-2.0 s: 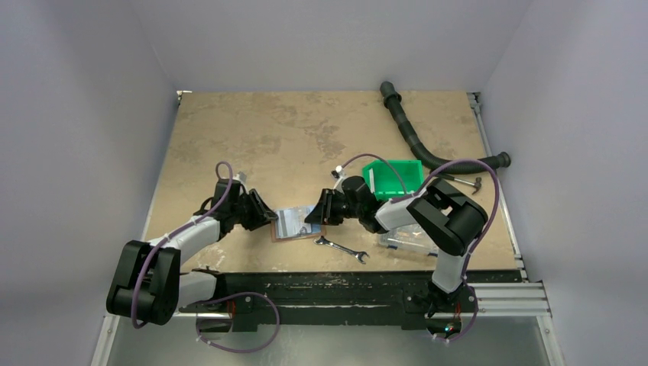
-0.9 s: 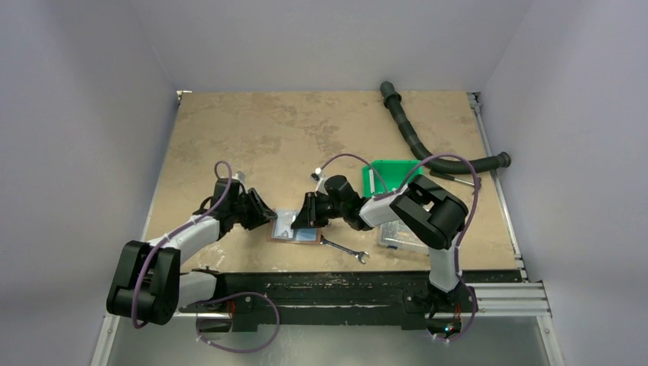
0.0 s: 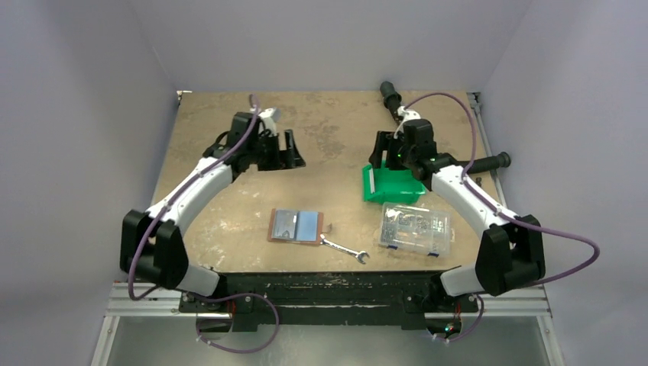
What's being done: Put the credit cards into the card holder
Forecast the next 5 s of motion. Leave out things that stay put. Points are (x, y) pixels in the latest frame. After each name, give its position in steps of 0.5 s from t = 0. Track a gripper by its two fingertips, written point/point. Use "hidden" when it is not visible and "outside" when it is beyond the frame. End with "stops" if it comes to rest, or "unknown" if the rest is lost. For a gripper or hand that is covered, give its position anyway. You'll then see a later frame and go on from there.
grey card with black stripe: (372, 181) (372, 183) (371, 184) (370, 184) (370, 184) (371, 184) (376, 184) (382, 184) (386, 185) stops
robot's left gripper: (284, 165)/(304, 163) (292, 175)/(312, 178) (290, 177)/(311, 180) (290, 177)/(311, 180) (290, 177)/(311, 180) (291, 177)/(311, 181) (292, 179)/(312, 182) (294, 179)/(313, 182) (298, 181)/(317, 183) (302, 180)/(320, 182) (303, 182)/(320, 184)
robot's right gripper: (370, 160)/(391, 160) (366, 175)/(383, 177) (363, 175)/(373, 178) (366, 176)/(372, 177) (368, 176)/(371, 177) (368, 174)/(375, 176) (364, 178)/(378, 182) (372, 172)/(395, 176) (379, 179)/(402, 181) (377, 179)/(397, 179) (381, 173)/(397, 174)

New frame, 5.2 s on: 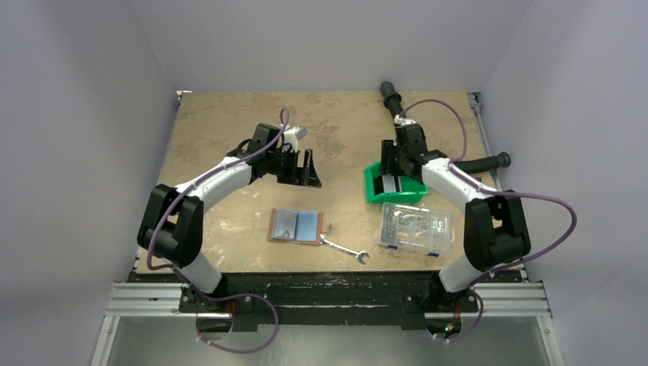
robot's left gripper: (303, 182)/(321, 184) (314, 186)/(330, 187) (368, 185)/(380, 183) (374, 177)/(386, 175) stops

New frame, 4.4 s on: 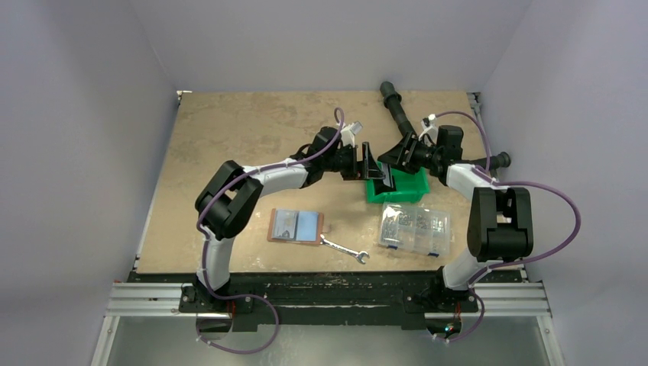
black credit card: (387, 177) (387, 177) (387, 177) (387, 177) (387, 177) (387, 177) (386, 176) (385, 175) (383, 173) (366, 162) (313, 183)
grey card with black stripe: (388, 177) (388, 177) (388, 177) (388, 177) (388, 177) (388, 177) (388, 176) (388, 176) (390, 178) (401, 180) hidden
robot's left gripper: (370, 177)/(384, 176) (370, 178)/(383, 176) (368, 179)/(383, 178) (370, 177)/(385, 175) (372, 177)/(383, 176) (372, 178)/(382, 177) (374, 176)/(381, 176) (380, 174)/(382, 174) (382, 176)/(382, 176) (371, 171)/(372, 171) (301, 177)/(301, 177)
robot's right gripper: (380, 158)/(388, 164) (380, 158)/(388, 164) (380, 159)/(387, 164) (380, 159)/(387, 164) (380, 159)/(387, 164) (379, 159)/(387, 164) (379, 158)/(387, 163) (381, 157)/(389, 163) (387, 160)/(398, 165) (389, 156)/(406, 162) (338, 176)/(354, 172)

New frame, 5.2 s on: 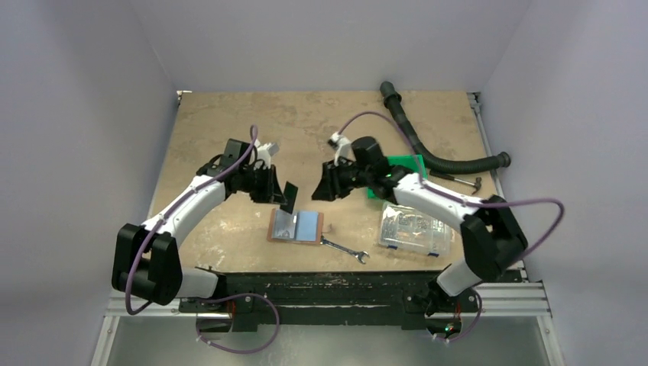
black credit card: (289, 197) (284, 213) (287, 218) (289, 221) (290, 226) (291, 224) (293, 227) (296, 227) stops
robot's left gripper: (286, 202)/(287, 201) (280, 216)/(281, 216) (285, 221)/(285, 221) (286, 225)/(287, 225) (287, 230)/(287, 230) (288, 228)/(289, 227) (290, 229)/(291, 229) (292, 231)/(293, 231) (294, 227)/(294, 227) (295, 227)/(296, 227) (293, 229)/(299, 226)
robot's right gripper: (313, 197)/(319, 194) (303, 226)/(304, 226) (309, 212)/(310, 212) (310, 209)/(311, 209) (310, 209)/(311, 209) (311, 209)/(311, 209) (311, 209)/(311, 209) (311, 210)/(311, 209) (311, 210)/(311, 210) (311, 210)/(311, 210) (317, 204)/(324, 202)

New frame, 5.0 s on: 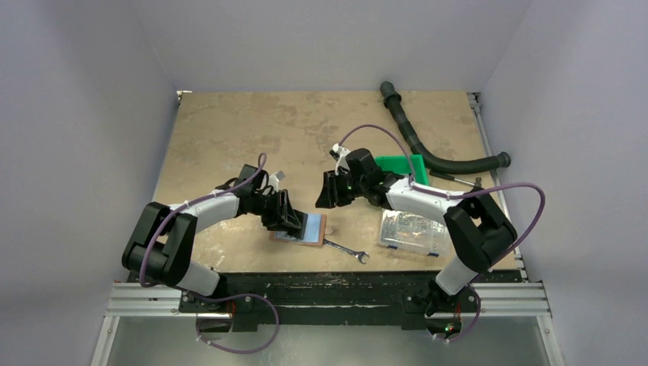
robot's left gripper: (293, 229)/(300, 226) (291, 225)/(304, 222) (291, 224)/(305, 221) (291, 225)/(306, 222) (286, 222)/(303, 220) (293, 228)/(309, 228) (297, 228)/(314, 230) (301, 231)/(317, 233) (300, 230)/(320, 232) (289, 218)/(312, 217) (271, 211)/(294, 207)
robot's right gripper: (317, 205)/(324, 203) (323, 223)/(328, 223) (321, 225)/(324, 225) (321, 226)/(323, 226) (321, 226)/(322, 226) (321, 226)/(322, 225) (321, 226)/(321, 226) (319, 225)/(321, 225) (316, 220)/(325, 220) (323, 225)/(337, 222) (325, 226)/(331, 225)

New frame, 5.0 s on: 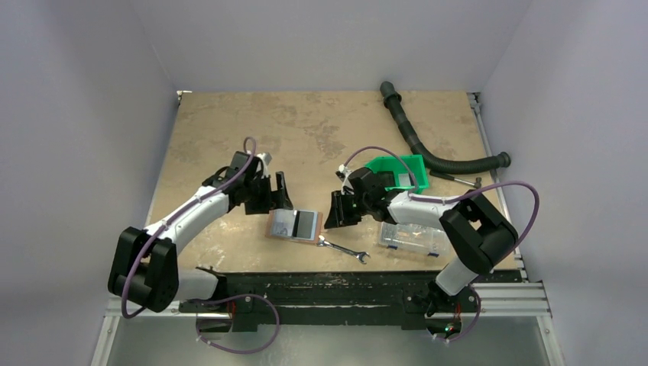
brown card holder: (295, 224) (296, 224) (299, 223) (307, 223) stops
robot's left gripper: (269, 211)/(292, 207) (269, 222)/(290, 213) (275, 217)/(290, 210) (308, 218)/(320, 212) (307, 211)/(321, 206) (308, 221)/(317, 217) (308, 227)/(311, 226) stops
robot's right gripper: (325, 226)/(330, 225) (324, 225)/(329, 224) (322, 225)/(323, 225) (320, 223)/(320, 223) (322, 221)/(327, 220) (328, 227)/(329, 227) (329, 226)/(329, 226) (319, 226)/(319, 226) (313, 225)/(313, 225) (315, 218)/(316, 218) (315, 217)/(320, 217)

